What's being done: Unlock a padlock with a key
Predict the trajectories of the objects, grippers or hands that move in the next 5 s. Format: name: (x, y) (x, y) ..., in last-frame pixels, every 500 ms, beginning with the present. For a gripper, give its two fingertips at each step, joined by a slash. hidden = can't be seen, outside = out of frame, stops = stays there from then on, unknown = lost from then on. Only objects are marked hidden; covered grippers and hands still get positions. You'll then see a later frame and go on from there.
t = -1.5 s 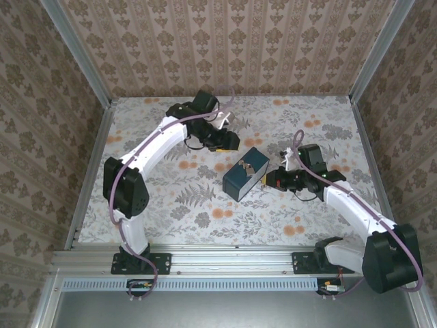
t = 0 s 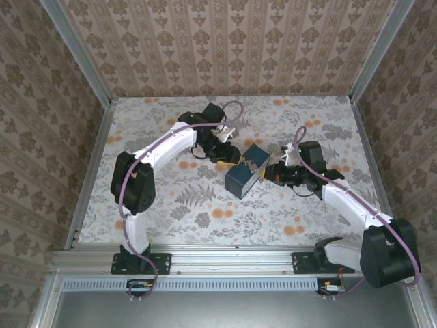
robot's left gripper: (231, 164)/(239, 164) (236, 155)/(246, 157) (238, 153)/(250, 158) (244, 152)/(255, 157) (244, 157)/(252, 164) (245, 150)/(249, 162) (255, 151)/(252, 167) (260, 155)/(256, 169) (260, 159)/(257, 168) stops
robot's right gripper: (261, 172)/(262, 172) (266, 169)/(267, 169) (265, 171)/(265, 171) (264, 169)/(264, 169) (263, 168)/(264, 168) (265, 167)/(265, 167) stops

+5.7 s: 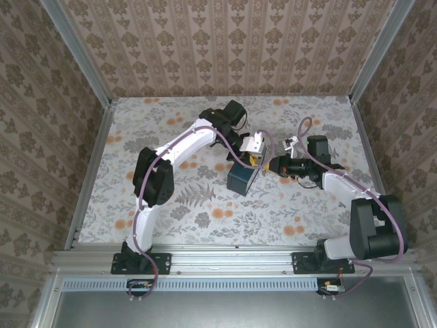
dark teal lockbox: (247, 168) (244, 168) (242, 169) (240, 169) (240, 169) (240, 169) (237, 169) (234, 169) (232, 170) stops
small metal padlock: (256, 163) (253, 163) (251, 163) (248, 163) (248, 163) (248, 163) (245, 162) (241, 162) stops
small silver key: (263, 166) (260, 166) (258, 165) (255, 165) (255, 164) (255, 164) (252, 164) (249, 164) (247, 164) stops
robot's left gripper: (258, 160)/(256, 166) (254, 162)/(252, 167) (252, 162)/(251, 168) (250, 161)/(248, 167) (249, 161)/(248, 166) (251, 161)/(250, 166) (250, 160)/(249, 164) (243, 159)/(242, 163) (240, 158)/(239, 162) stops
robot's right gripper: (263, 164)/(264, 164) (261, 165)/(261, 166) (259, 165)/(259, 165) (255, 164)/(255, 164) (252, 163)/(252, 163) (254, 163)/(257, 166) (264, 159)/(268, 158) (253, 172)/(259, 164) (247, 170)/(251, 161) (246, 164)/(248, 158) (246, 163)/(246, 162)

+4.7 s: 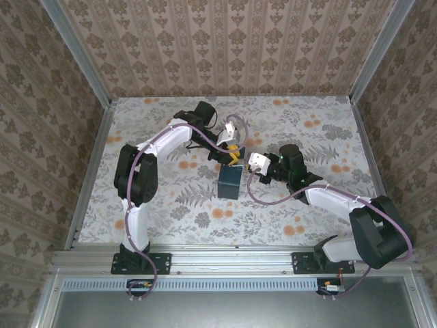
robot's left gripper: (239, 156)/(238, 161) (239, 155)/(237, 162) (238, 158)/(236, 169) stops
robot's right gripper: (247, 163)/(248, 159) (245, 165)/(245, 165) (241, 166)/(242, 165) (241, 163)/(241, 163) (246, 160)/(248, 161) (245, 173)/(250, 169) (242, 168)/(247, 159) (240, 168)/(243, 159) (238, 164)/(240, 159) (240, 163)/(242, 160) (241, 166)/(243, 162)

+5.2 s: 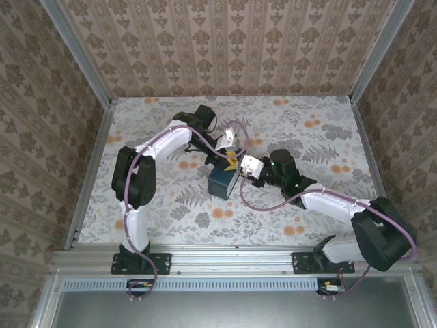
robot's left gripper: (236, 162)/(235, 167) (236, 162)/(235, 166) (236, 162)/(235, 166) (236, 162)/(235, 166) (236, 162)/(235, 167) (235, 155)/(234, 164) (232, 154)/(231, 163) (235, 156)/(233, 168) (233, 154)/(231, 165) (230, 149)/(229, 160) (230, 149)/(229, 159)
robot's right gripper: (241, 166)/(244, 160) (245, 168)/(250, 158) (244, 161)/(248, 158) (242, 166)/(244, 165) (242, 165)/(242, 164) (245, 163)/(248, 162) (250, 165)/(254, 161) (243, 168)/(247, 161) (243, 172)/(246, 165) (243, 170)/(246, 163) (241, 168)/(244, 162)

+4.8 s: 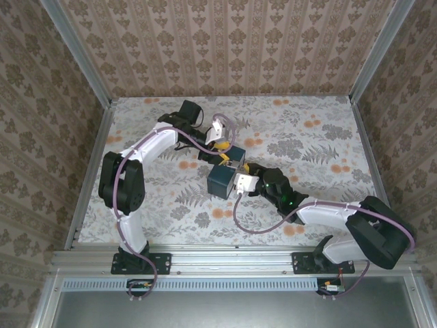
robot's right gripper: (243, 170)/(245, 164) (241, 167)/(243, 161) (250, 159)/(255, 151) (240, 161)/(245, 159) (241, 165)/(245, 164) (242, 165)/(244, 164) (241, 166)/(244, 165) (241, 167)/(243, 167) (238, 167)/(240, 167) (238, 167)/(241, 167) (239, 163)/(240, 163)

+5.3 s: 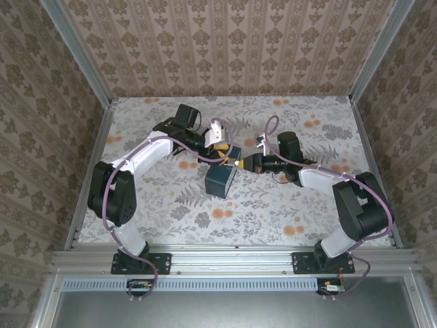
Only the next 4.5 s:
dark teal lockbox: (223, 171) (221, 170) (220, 169) (219, 167) (218, 165) stops
small metal padlock: (231, 161) (230, 161) (229, 161) (229, 159) hidden hidden (225, 154) stops
robot's left gripper: (229, 148)/(229, 159) (229, 153)/(230, 164) (229, 157)/(229, 169) (231, 157)/(230, 165) (231, 156)/(230, 162) (233, 156)/(233, 159) (224, 149)/(226, 164) (210, 138)/(216, 149) stops
robot's right gripper: (239, 162)/(239, 162) (237, 163)/(237, 163) (236, 162)/(236, 162) (235, 160)/(235, 160) (234, 157)/(234, 158) (232, 155)/(232, 156) (233, 155)/(233, 155) (232, 154)/(232, 155) (236, 154)/(234, 159) (250, 139)/(253, 143)

